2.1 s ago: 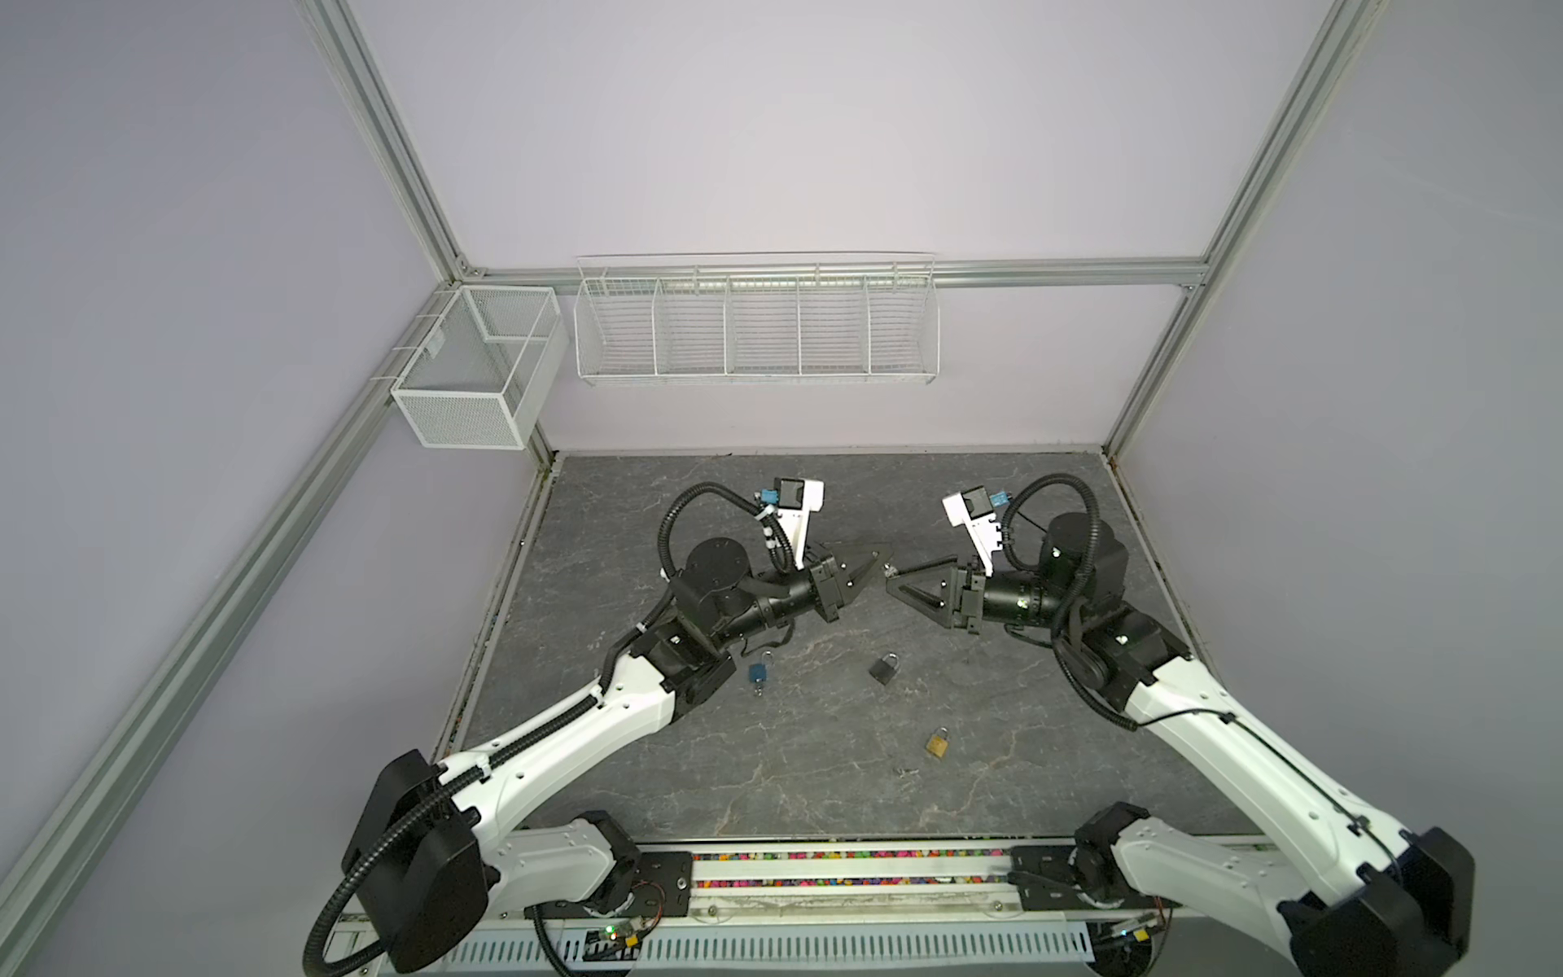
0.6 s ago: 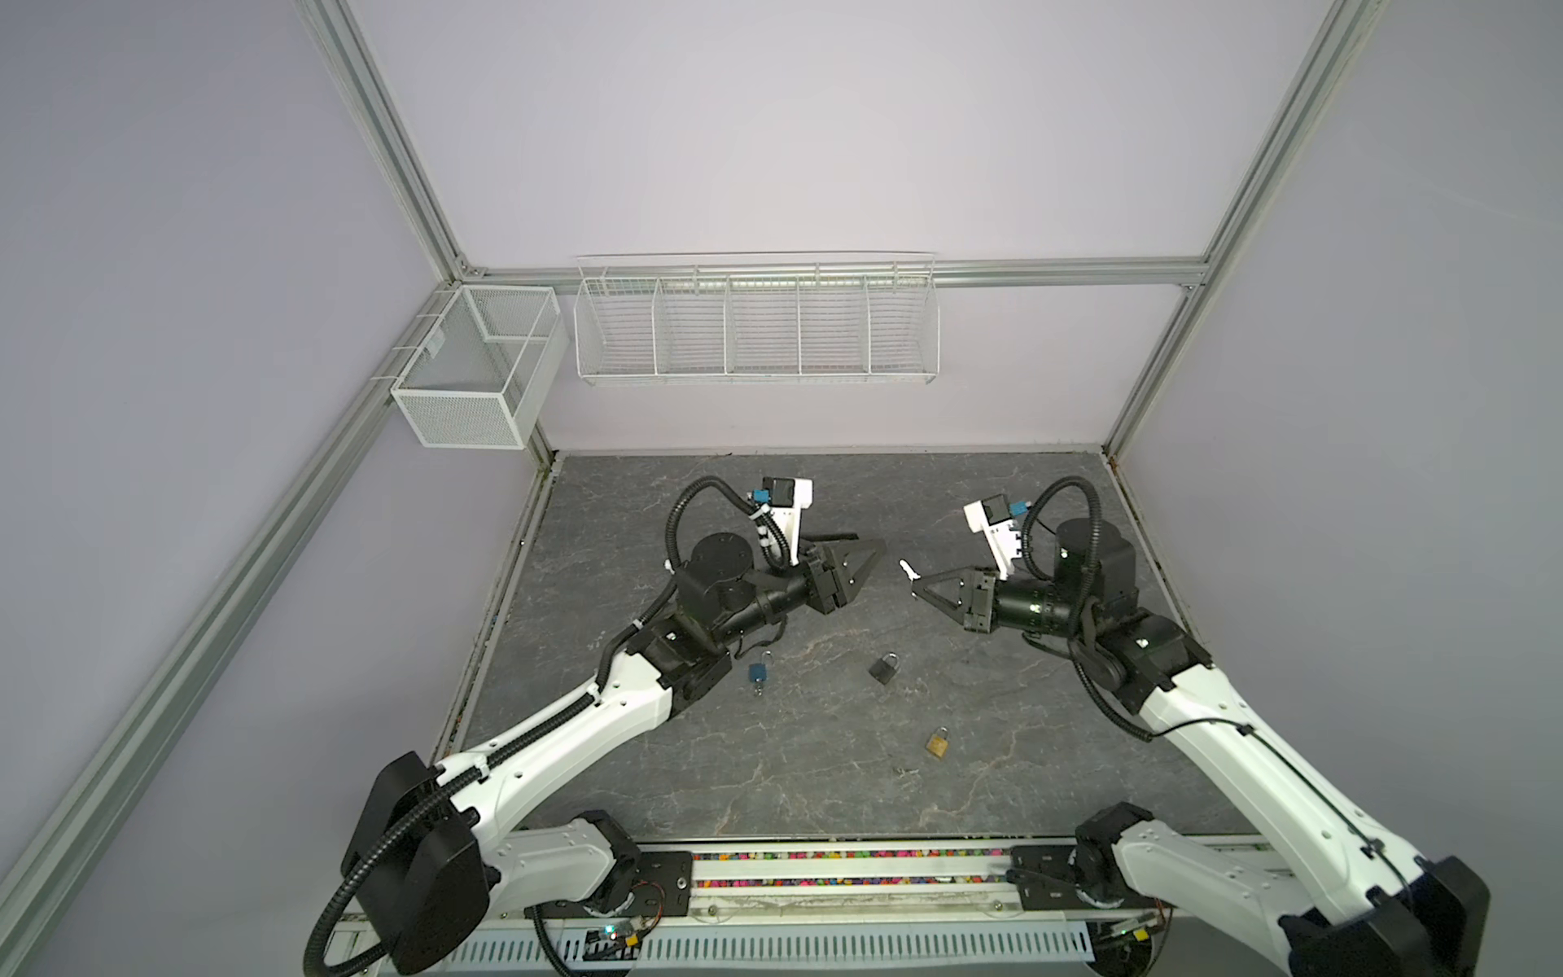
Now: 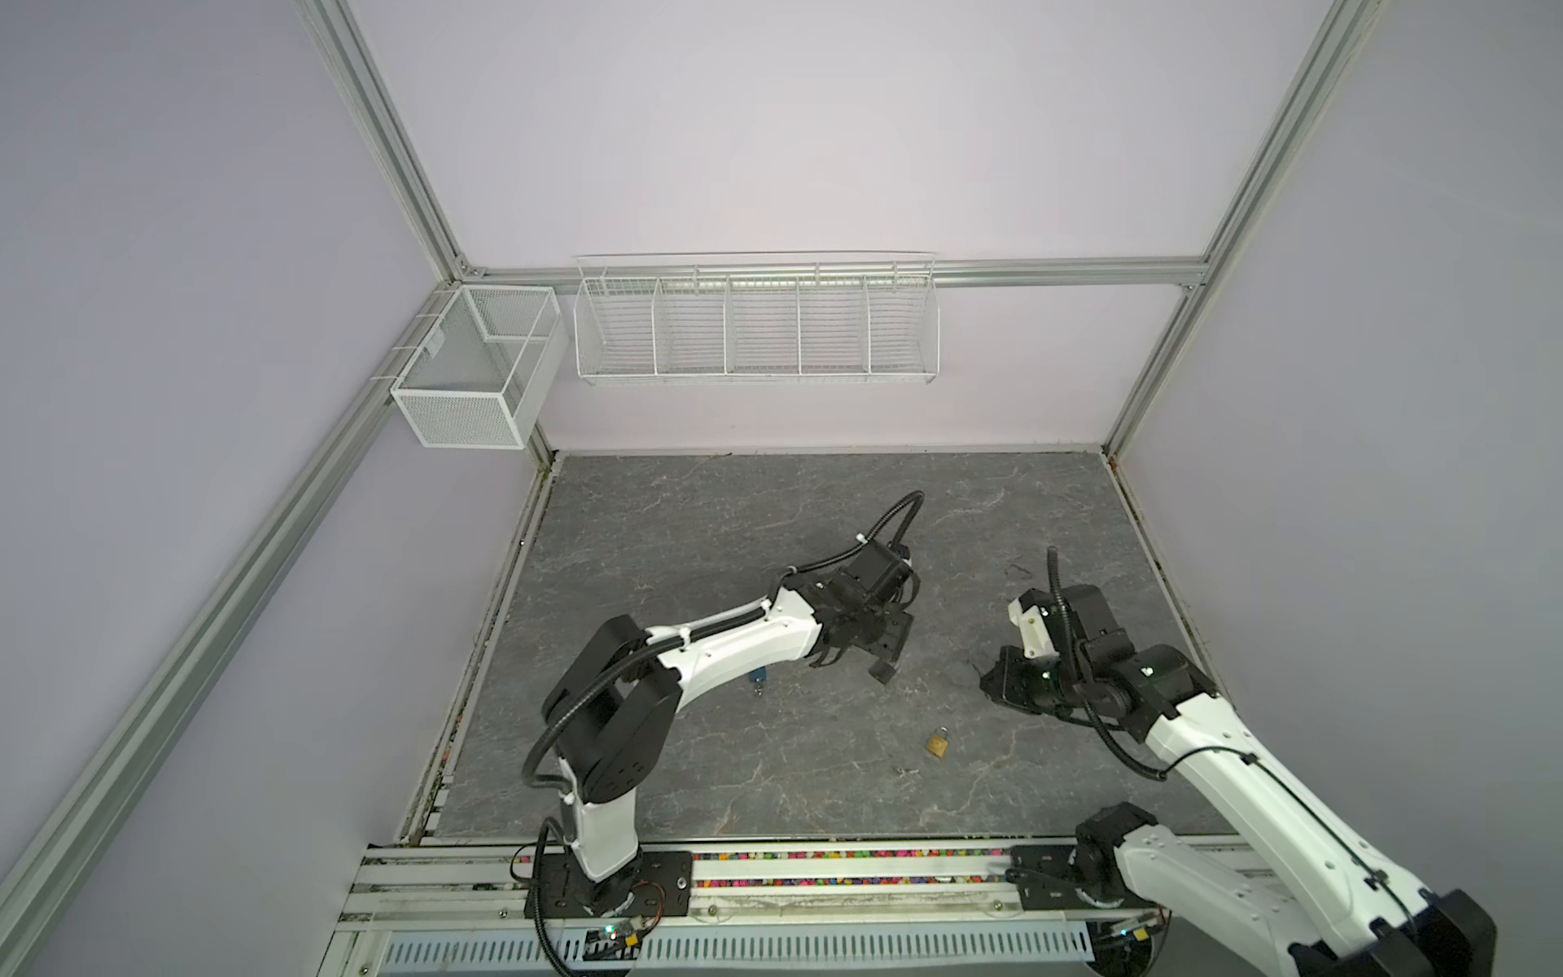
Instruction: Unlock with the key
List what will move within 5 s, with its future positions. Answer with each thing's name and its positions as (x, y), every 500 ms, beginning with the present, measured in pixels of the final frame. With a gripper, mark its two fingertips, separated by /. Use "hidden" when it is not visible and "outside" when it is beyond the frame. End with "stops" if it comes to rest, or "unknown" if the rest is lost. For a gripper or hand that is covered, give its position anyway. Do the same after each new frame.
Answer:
black padlock: (884, 667) hidden hidden hidden hidden (861, 634) (852, 627) (844, 621) (837, 616) stops
robot's left gripper: (872, 621)/(907, 638) (875, 655)/(904, 678) (878, 661)/(900, 678) (881, 663)/(897, 675) (854, 622)/(873, 620) (842, 630)/(855, 616) (835, 625)/(845, 610) stops
robot's right gripper: (983, 685)/(986, 685) (985, 691)/(988, 692) (982, 690)/(985, 691) (980, 689)/(983, 690) (942, 671)/(945, 671) (879, 655)/(882, 654) (862, 641)/(865, 641) stops

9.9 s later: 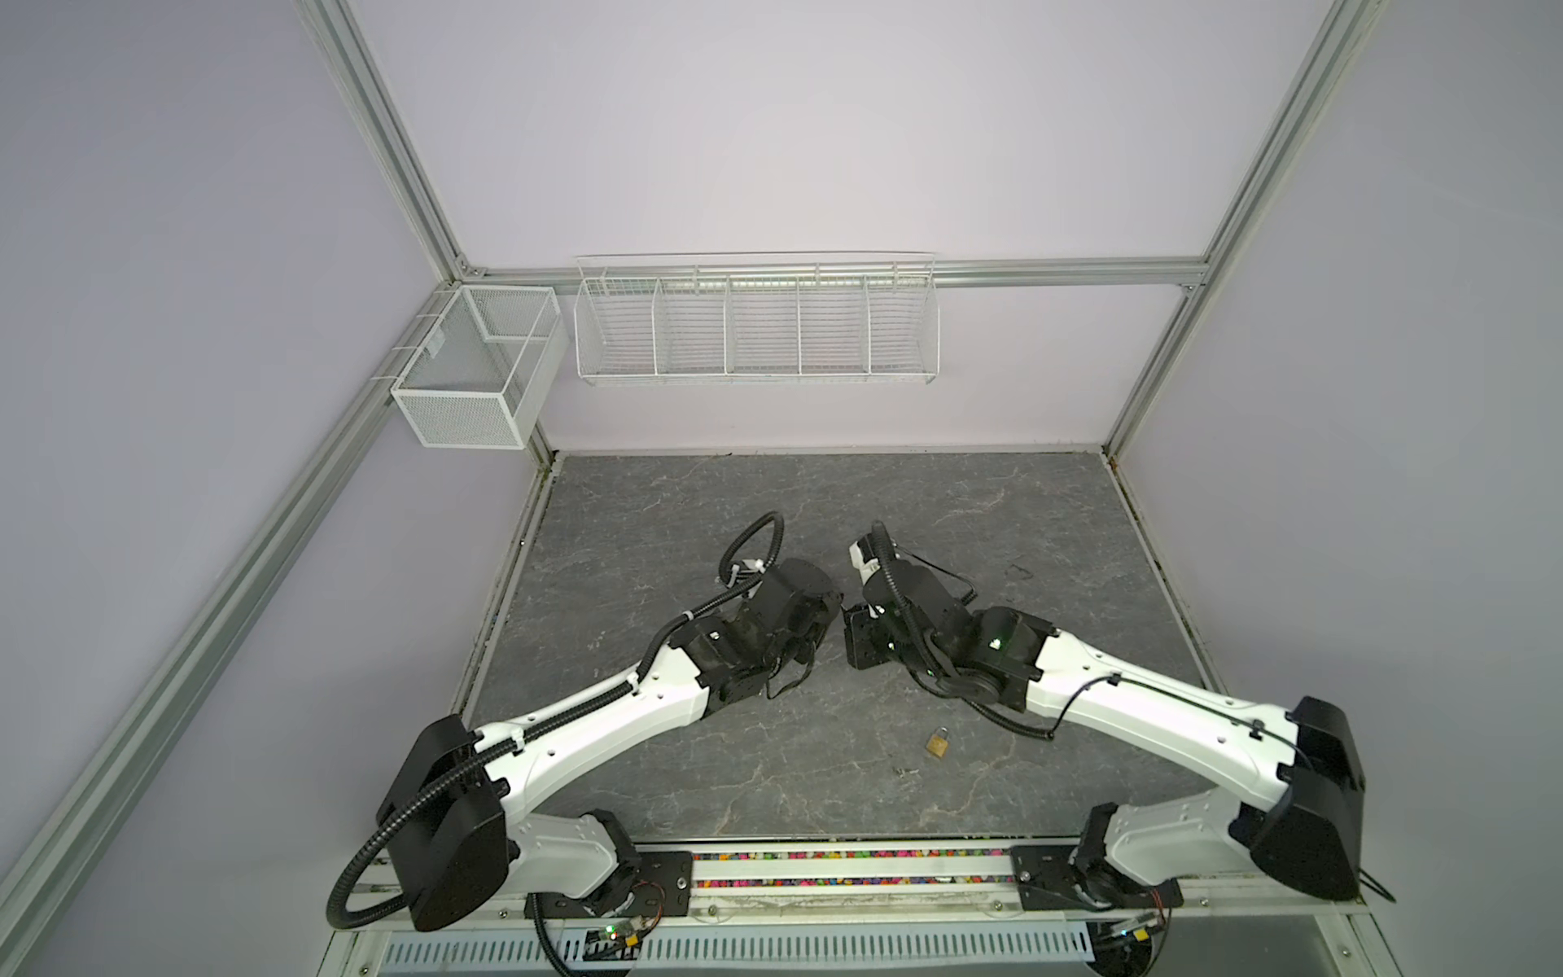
robot's right gripper: (844, 616)/(846, 616) (831, 609)/(834, 609) (834, 602)/(837, 602) (830, 597)/(832, 597) (826, 592)/(832, 595) (842, 570)/(891, 563) (832, 590)/(886, 576) (841, 576)/(900, 558) (854, 580)/(913, 559) (868, 583)/(926, 561) (855, 597)/(911, 572)

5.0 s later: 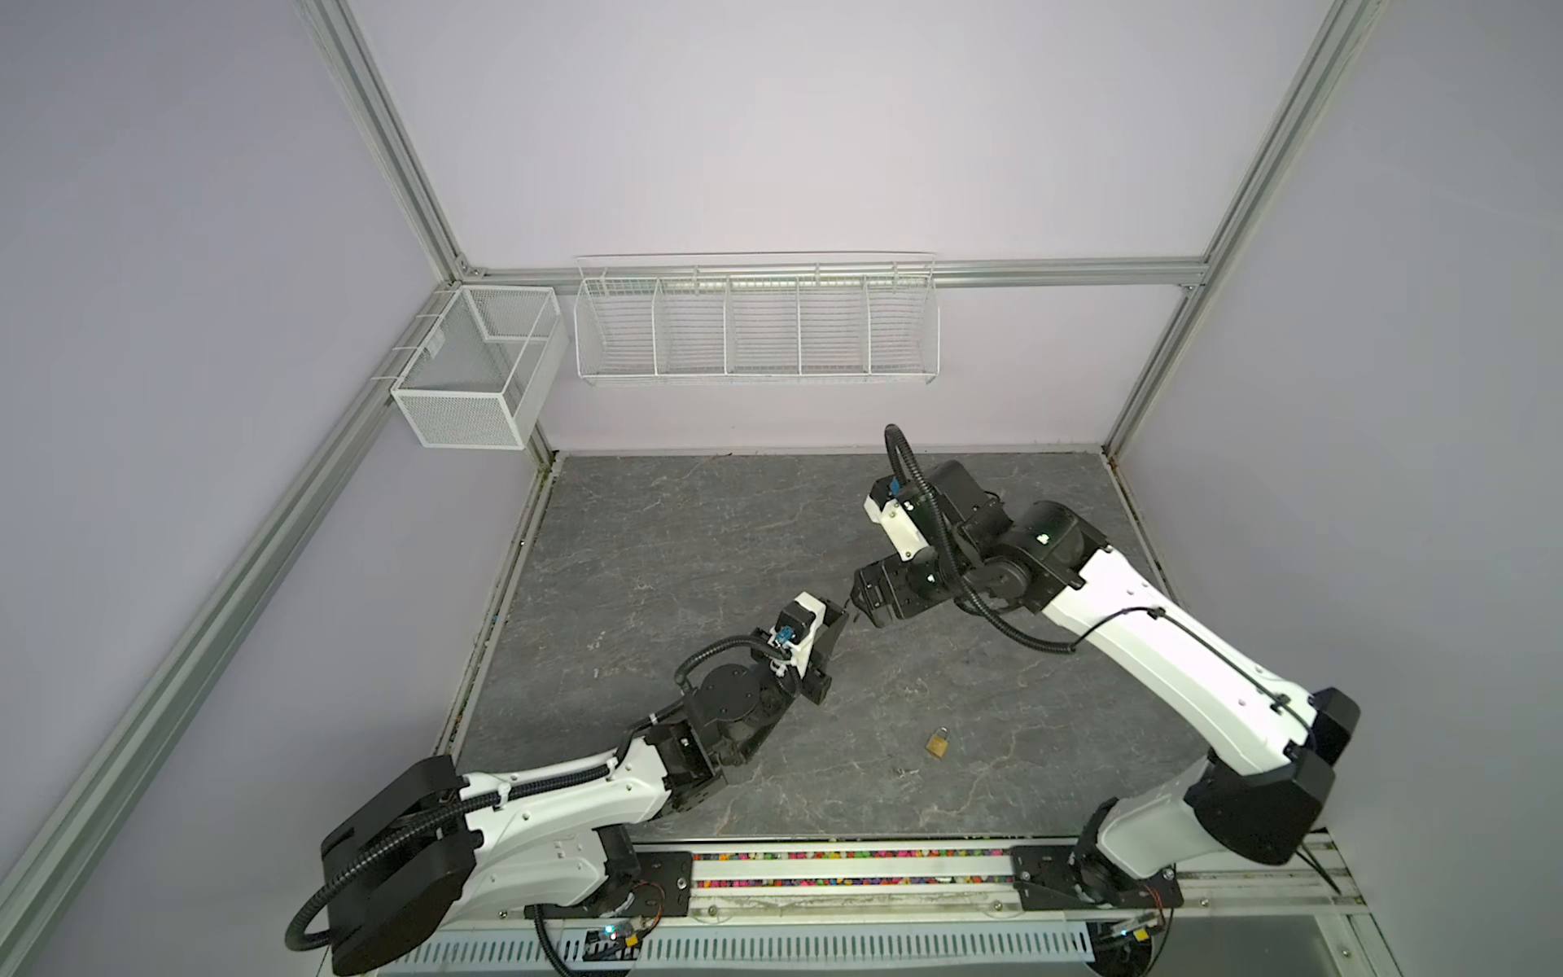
black padlock: (843, 613) (835, 608) (843, 645) hidden hidden hidden (816, 674) stops
robot's left gripper: (825, 602)/(843, 614) (819, 601)/(837, 611) (820, 648)/(838, 652) (807, 672)/(825, 673) (794, 671)/(837, 669) (756, 644)/(800, 636) (740, 648)/(783, 641) (735, 656)/(777, 648) (738, 655)/(779, 645) (738, 655)/(779, 644) (728, 649)/(764, 632)
robot's right gripper: (855, 597)/(911, 572) (855, 602)/(911, 576) (901, 624)/(959, 618) (913, 627)/(971, 629) (914, 635)/(972, 637) (895, 738)/(942, 743) (886, 778)/(916, 773) (885, 773)/(901, 767) (891, 775)/(901, 771) (896, 770)/(898, 769) (882, 746)/(884, 745)

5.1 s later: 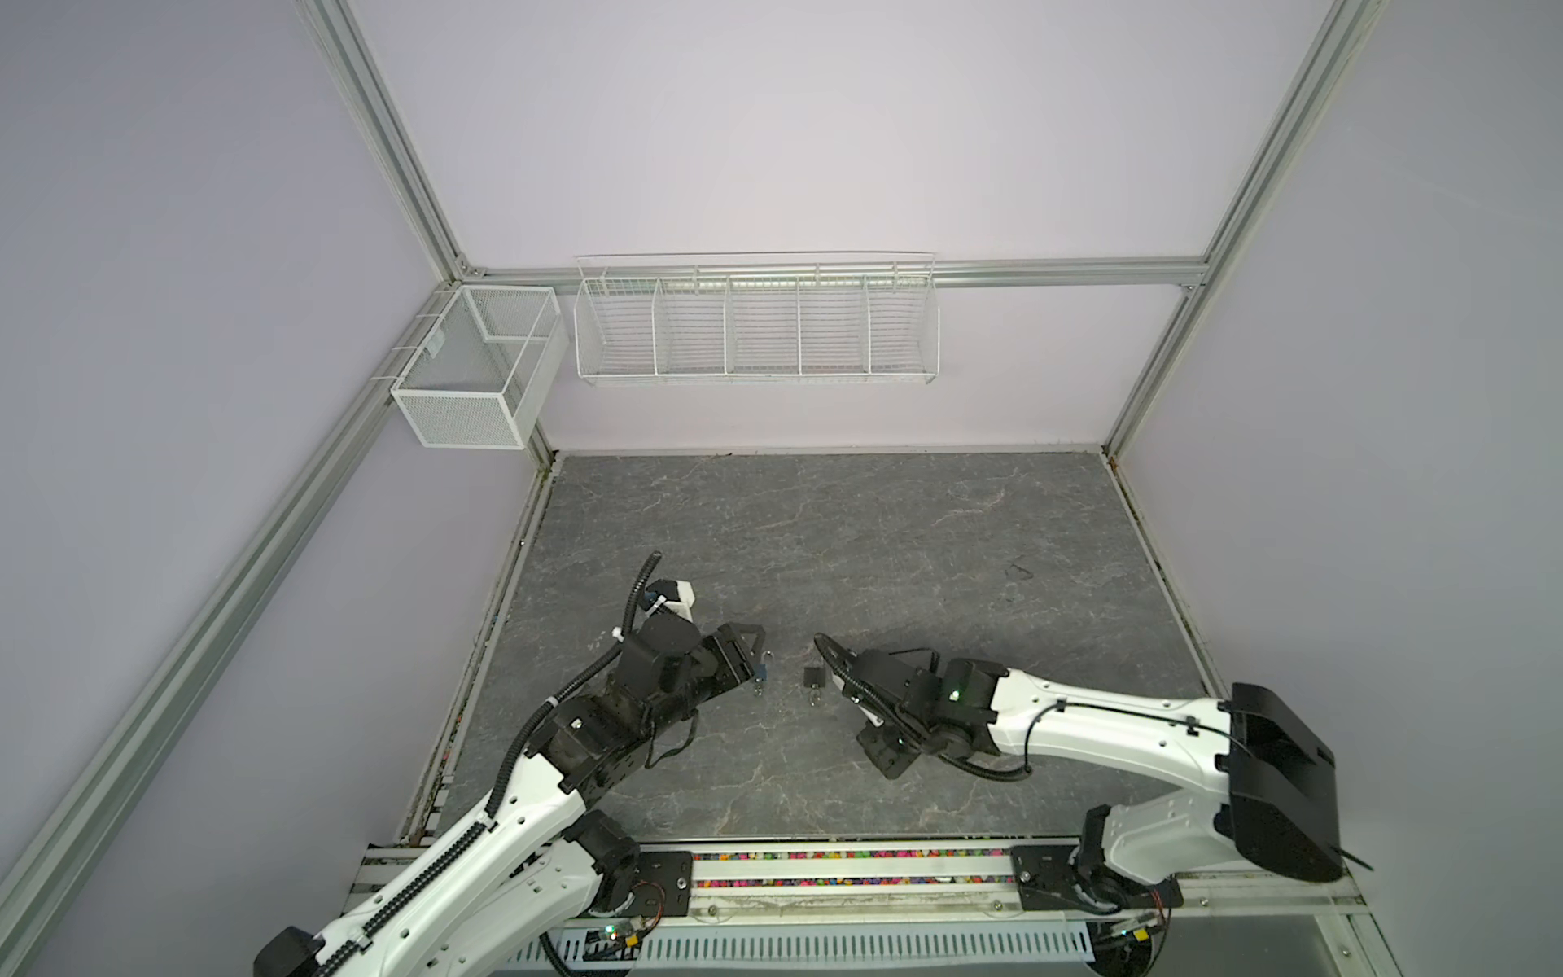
small silver key: hidden hidden hidden hidden hidden hidden hidden (796, 608) (811, 557) (844, 529) (836, 516)
robot's left gripper: (727, 649)/(761, 631) (761, 626)/(790, 611) (812, 640)/(836, 631) (826, 638)/(844, 632) (817, 627)/(828, 622) (811, 642)/(821, 638) (814, 638)/(816, 637) (808, 602)/(810, 601) (810, 521)/(812, 520) (846, 500)/(848, 500) (849, 494)/(851, 494)
robot's right gripper: (876, 739)/(877, 737) (831, 698)/(832, 695) (830, 691)/(830, 688) (825, 676)/(825, 673) (808, 669)/(807, 666) (798, 665)/(798, 662) (795, 661)/(794, 659) (799, 668)/(795, 639) (854, 596)/(872, 569) (855, 533)/(856, 535) (847, 530)/(846, 531)

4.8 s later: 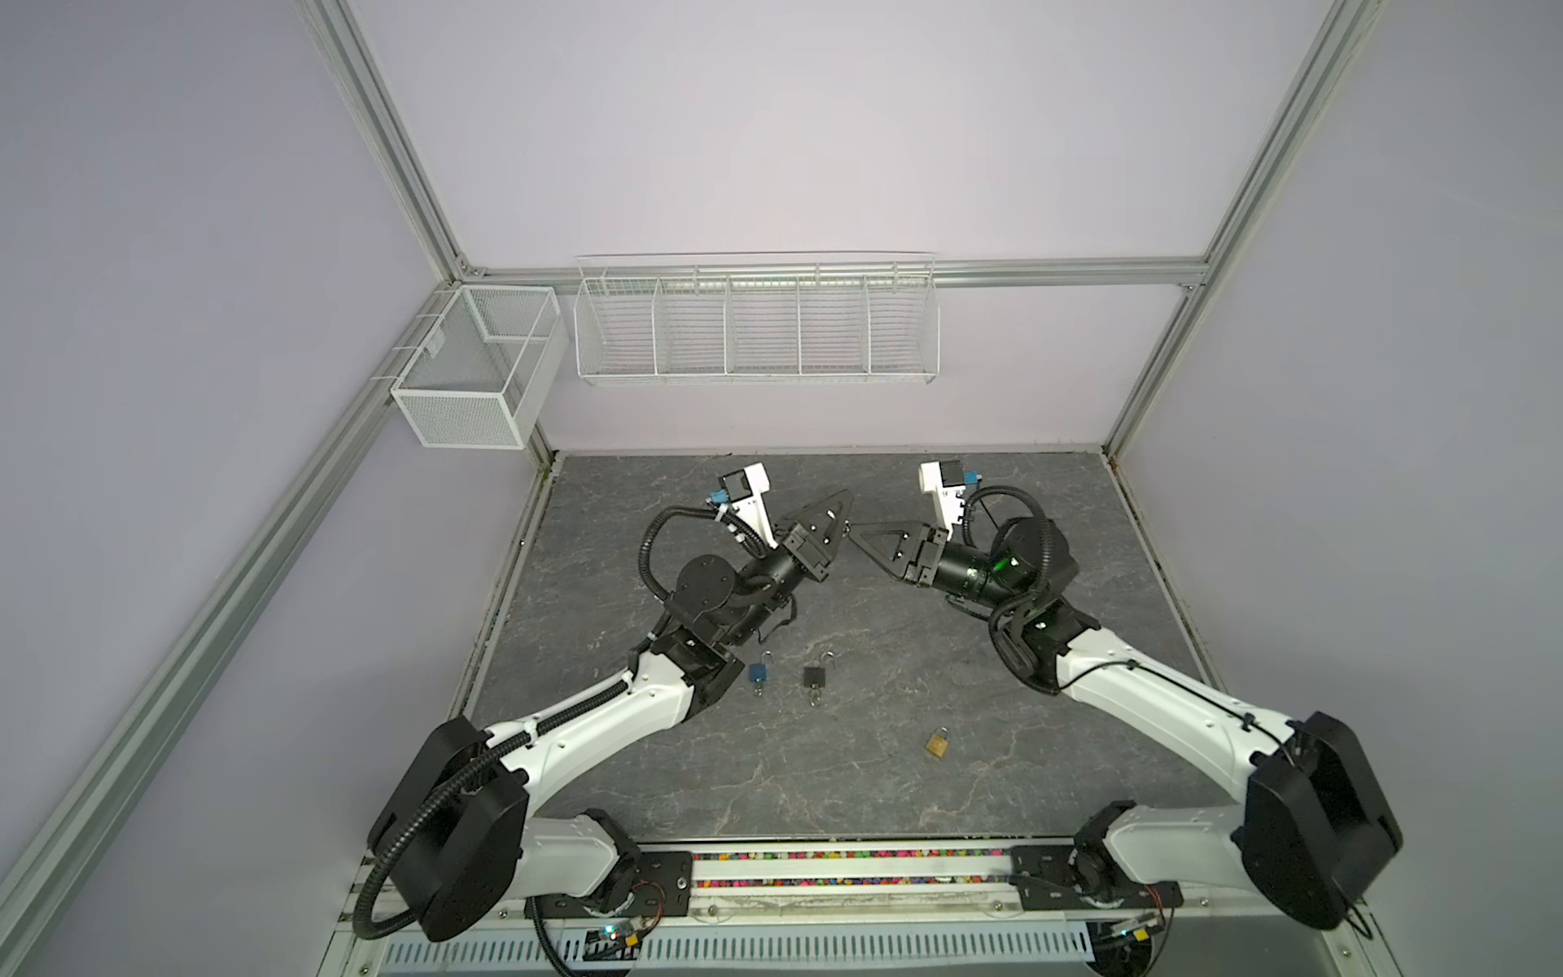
small silver key: (838, 520) (833, 510) (838, 518) (849, 542) stops
robot's left gripper: (848, 496)/(850, 496) (848, 487)/(850, 487) (845, 489)/(856, 490) (832, 507)/(844, 509) (846, 526)/(854, 527) (854, 532)/(858, 532) stops

